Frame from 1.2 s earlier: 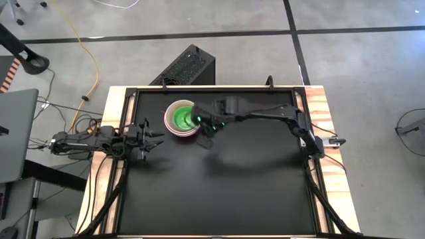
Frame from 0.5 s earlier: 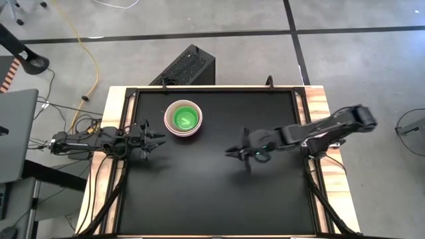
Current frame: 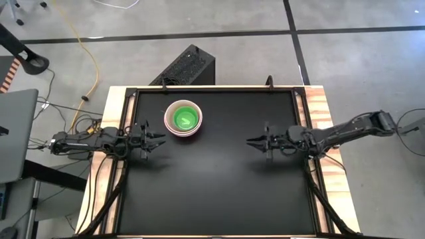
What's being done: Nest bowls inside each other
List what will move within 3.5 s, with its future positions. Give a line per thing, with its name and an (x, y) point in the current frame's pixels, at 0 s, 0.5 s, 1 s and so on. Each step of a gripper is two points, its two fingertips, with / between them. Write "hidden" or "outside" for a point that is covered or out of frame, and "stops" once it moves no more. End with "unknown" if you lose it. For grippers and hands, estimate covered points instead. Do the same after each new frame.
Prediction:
right gripper: (246, 143)/(246, 139) (251, 141)/(251, 138) (258, 139)/(258, 137) stops

